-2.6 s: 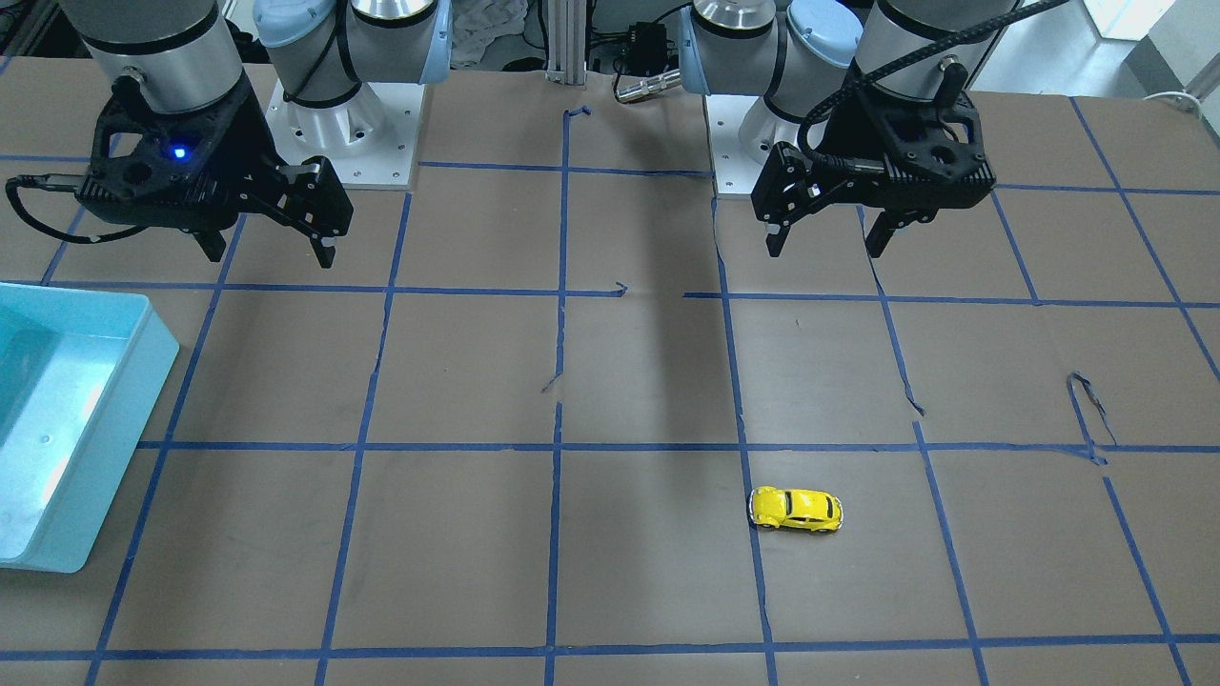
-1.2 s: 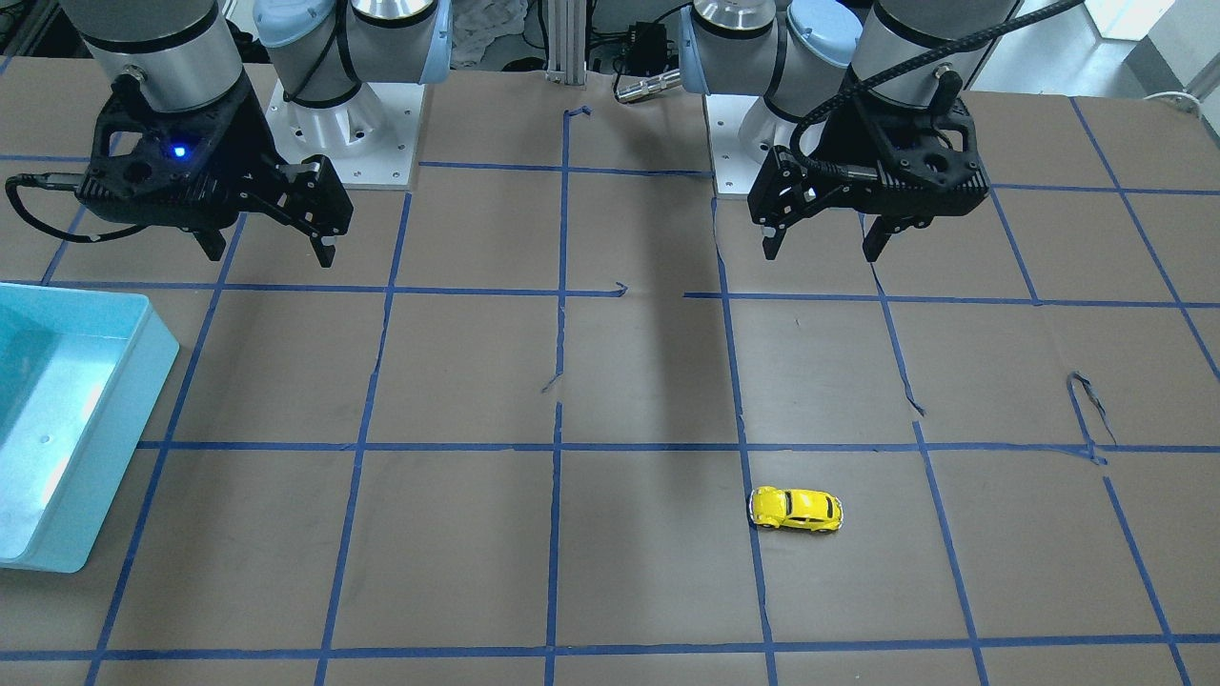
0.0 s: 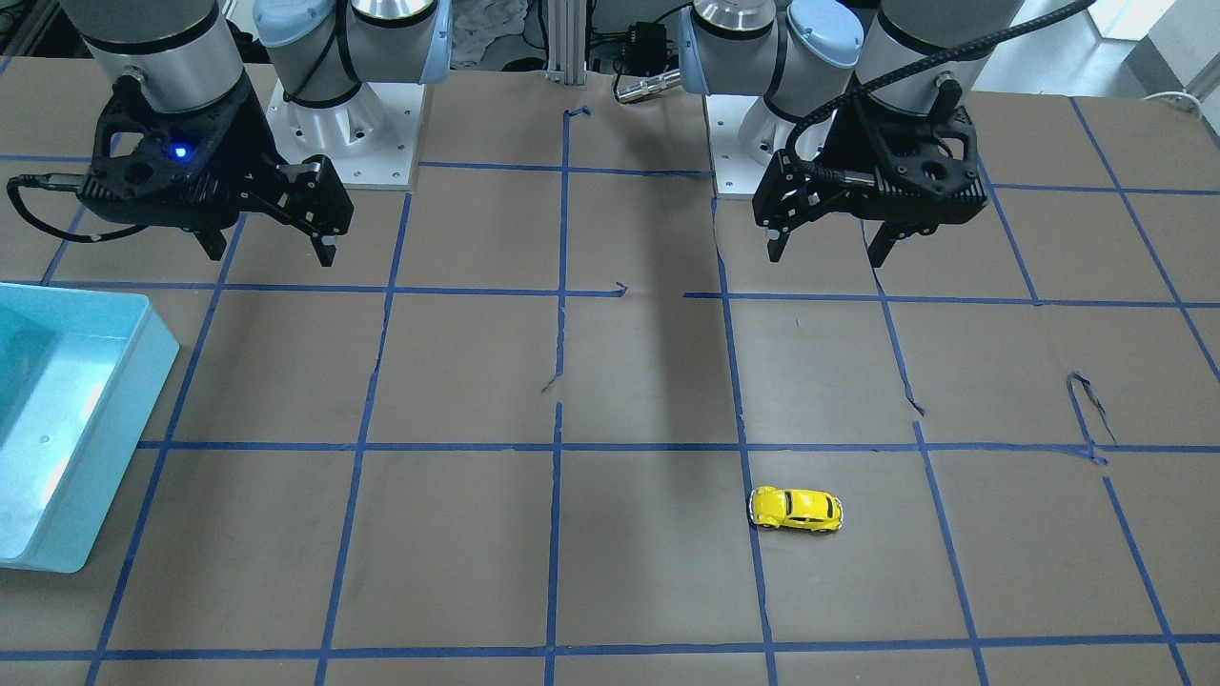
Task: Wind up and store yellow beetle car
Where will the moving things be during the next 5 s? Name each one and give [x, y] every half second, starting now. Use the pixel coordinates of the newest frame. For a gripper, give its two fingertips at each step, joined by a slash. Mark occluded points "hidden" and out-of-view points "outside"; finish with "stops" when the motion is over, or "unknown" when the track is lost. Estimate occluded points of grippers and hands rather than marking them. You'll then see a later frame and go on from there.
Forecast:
robot's left gripper: [867, 262]/[776, 258] [870, 263]/[778, 258] [870, 263]/[778, 258] [870, 264]/[778, 259] [867, 264]/[776, 259] [863, 264]/[772, 258] [858, 269]/[769, 264] [852, 317]/[763, 307] [836, 415]/[756, 378] [823, 481]/[767, 421] [808, 537]/[781, 465]

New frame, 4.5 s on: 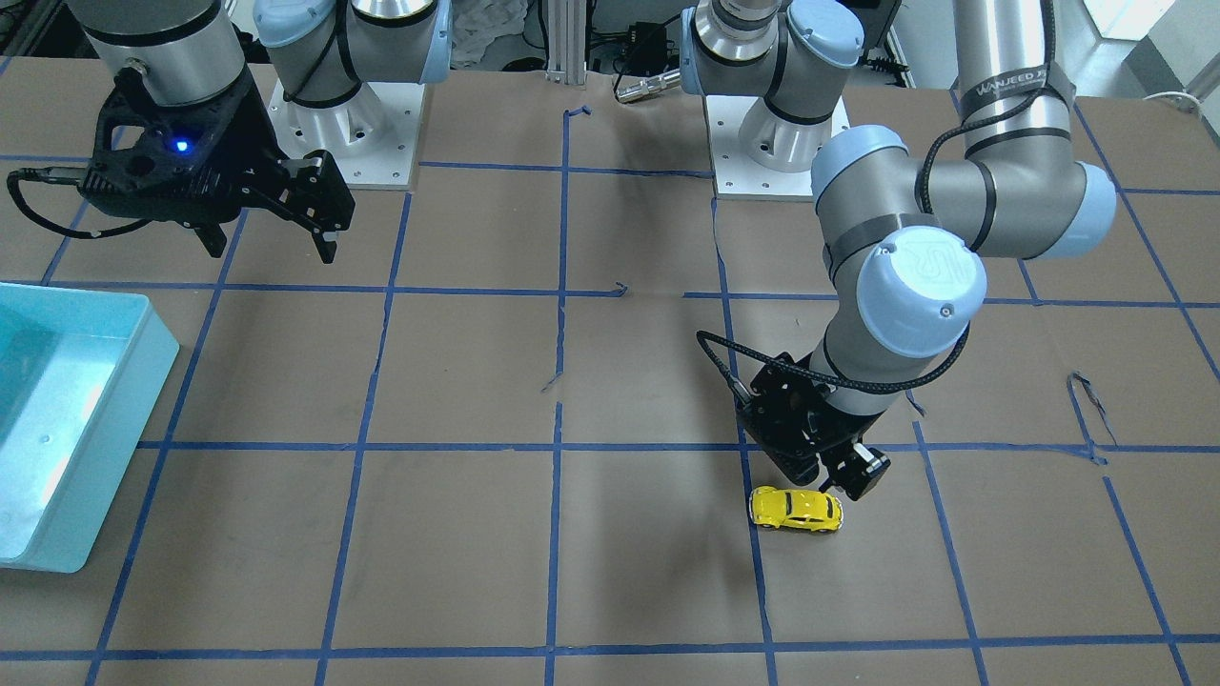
yellow beetle toy car: [795, 509] [795, 509] [795, 509] [795, 509] [796, 510] [800, 511] [840, 511] [880, 511] [892, 507] [888, 501] [635, 527]
robot's left gripper: [823, 481]/[767, 421] [808, 537]/[781, 465] [813, 547]/[800, 476] [807, 538]/[797, 470] [804, 534]/[796, 478] [802, 523]/[797, 494] [824, 526]/[818, 496] [878, 524]/[870, 494] [926, 513]/[916, 484] [942, 522]/[925, 470] [935, 525]/[916, 467]

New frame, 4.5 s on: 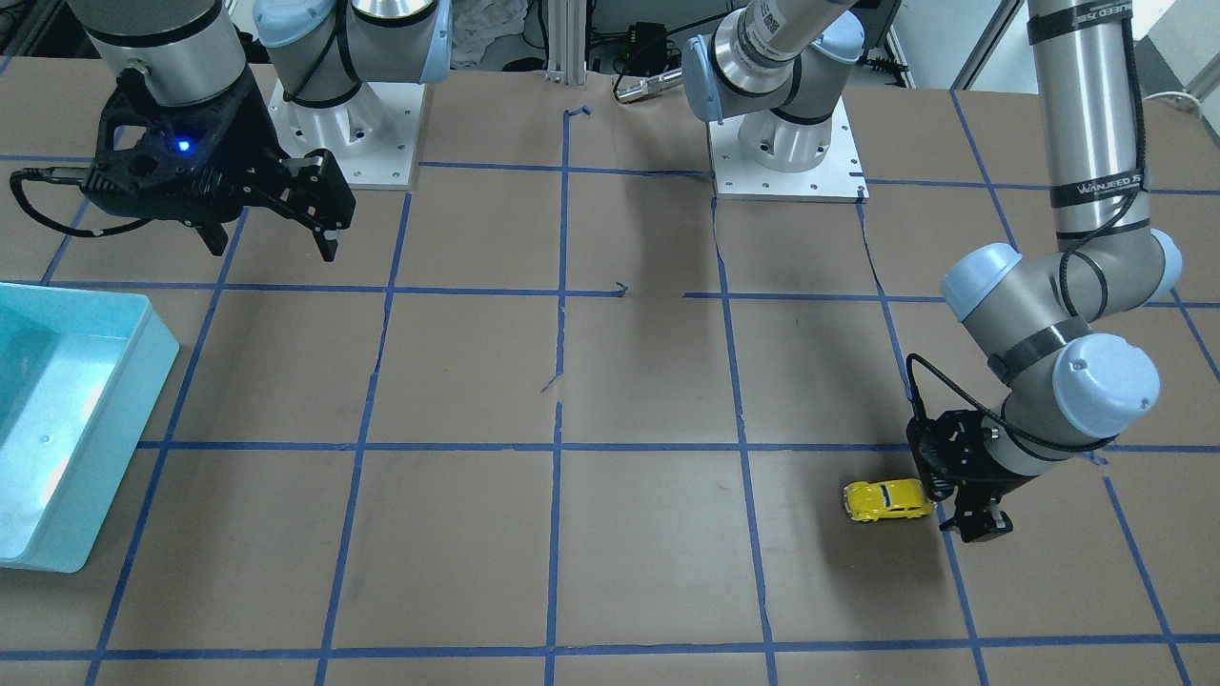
yellow beetle toy car: [888, 501] [635, 527] [381, 553] [128, 579] [128, 579] [128, 579] [128, 579] [128, 579] [128, 579] [136, 573] [145, 565]
robot's left gripper: [942, 522]/[925, 470] [935, 525]/[916, 467] [860, 504]/[838, 447] [839, 455]/[805, 397] [858, 372]/[805, 316] [897, 324]/[816, 290] [852, 295]/[756, 275] stops
robot's right gripper: [328, 253]/[227, 248] [328, 253]/[227, 248] [328, 254]/[227, 249] [326, 257]/[226, 252] [311, 274]/[210, 267] [274, 353]/[172, 370] [212, 453]/[115, 501] [189, 501]/[125, 576] [164, 517]/[134, 597] [136, 541]/[124, 618] [143, 555]/[139, 592]

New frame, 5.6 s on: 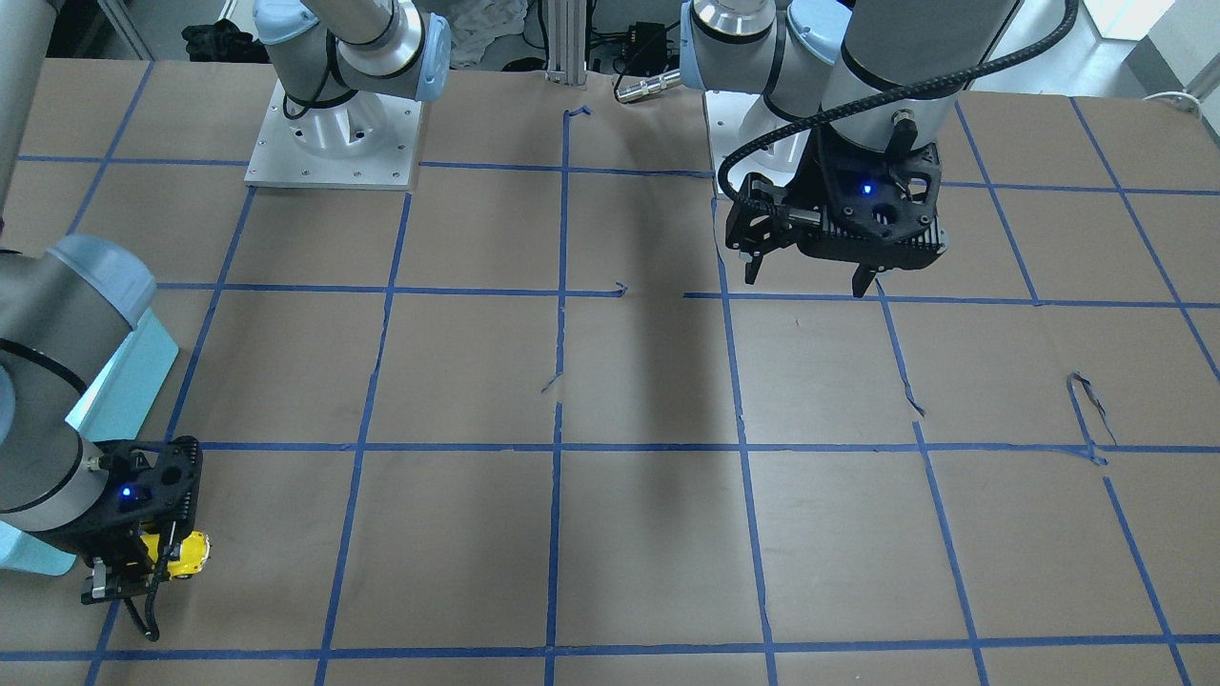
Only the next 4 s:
yellow beetle toy car: [156, 556] [75, 496] [3, 440] [19, 434] [34, 429] stops
robot's left gripper: [850, 290]/[753, 278] [850, 291]/[753, 279] [849, 289]/[752, 277] [848, 287]/[751, 276] [848, 287]/[751, 276] [849, 289]/[752, 277] [857, 285]/[761, 276] [863, 263]/[767, 259] [861, 250]/[768, 248]
robot's right gripper: [166, 534]/[160, 574] [92, 466]/[78, 508] [4, 417]/outside [39, 407]/[21, 440] [40, 391]/[14, 441] outside [71, 263]/outside [249, 236]/[159, 296] [340, 239]/[236, 269]

